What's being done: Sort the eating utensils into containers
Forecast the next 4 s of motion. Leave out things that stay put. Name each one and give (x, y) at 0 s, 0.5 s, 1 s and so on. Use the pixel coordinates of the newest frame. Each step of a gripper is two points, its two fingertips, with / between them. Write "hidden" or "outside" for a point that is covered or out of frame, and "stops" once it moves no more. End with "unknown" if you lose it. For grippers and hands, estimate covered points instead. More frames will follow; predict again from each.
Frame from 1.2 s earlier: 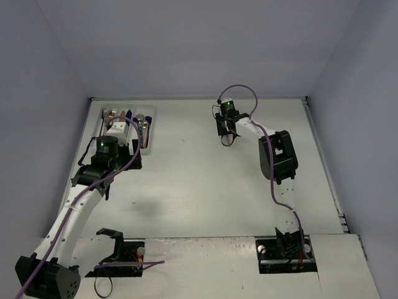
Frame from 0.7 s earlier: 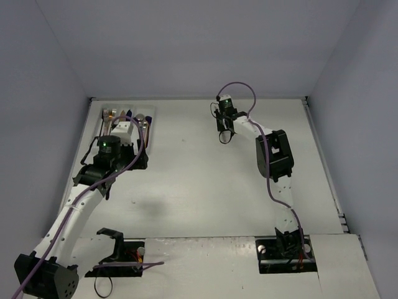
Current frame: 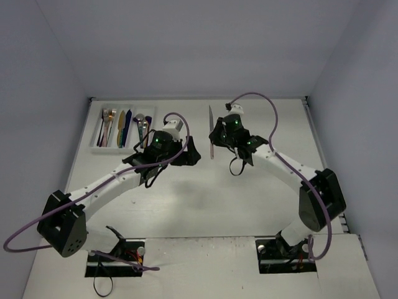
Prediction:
steel knife with pink handle: (211, 132) (213, 135) (214, 130) (192, 130) (151, 128) (119, 124) (121, 128) stops
robot's left gripper: (183, 155)/(201, 156) (198, 149)/(213, 150) (207, 154)/(212, 155) (203, 156)/(205, 156) (149, 149)/(152, 149) (118, 141)/(120, 140) (117, 142)/(123, 141) (94, 122)/(110, 118) (84, 132)/(109, 128)
robot's right gripper: (210, 136)/(213, 137) (211, 139)/(214, 140) (211, 136)/(213, 137) (207, 137)/(214, 140) (222, 135)/(234, 139) (228, 138)/(247, 140) (227, 143)/(247, 144) (232, 140)/(254, 141) (261, 129)/(288, 130)

